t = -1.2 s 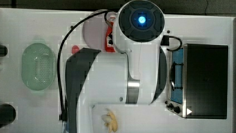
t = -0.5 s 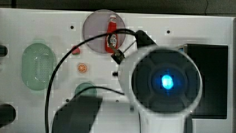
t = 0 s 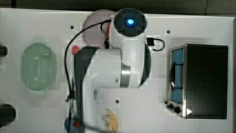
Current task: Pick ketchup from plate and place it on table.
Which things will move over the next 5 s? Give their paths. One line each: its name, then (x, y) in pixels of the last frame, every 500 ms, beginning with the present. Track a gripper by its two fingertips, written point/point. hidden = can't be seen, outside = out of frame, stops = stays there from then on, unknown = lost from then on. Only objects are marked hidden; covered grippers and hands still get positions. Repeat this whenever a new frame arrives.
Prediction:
gripper: (128, 63)/(112, 51) (125, 57)/(109, 51) (123, 49)/(107, 45) (124, 39)/(109, 38) (122, 37)/(108, 36) (121, 37)/(110, 36) (121, 35)/(111, 35) (117, 37)/(105, 36) (129, 32)/(113, 28) (140, 62)/(126, 58) (136, 77)/(125, 73)

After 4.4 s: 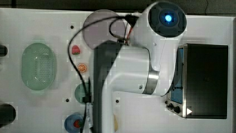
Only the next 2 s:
gripper: (140, 55)/(126, 51) (137, 76)/(125, 72) (134, 76)/(123, 72) (135, 79)/(123, 75) (137, 76)/(121, 70)

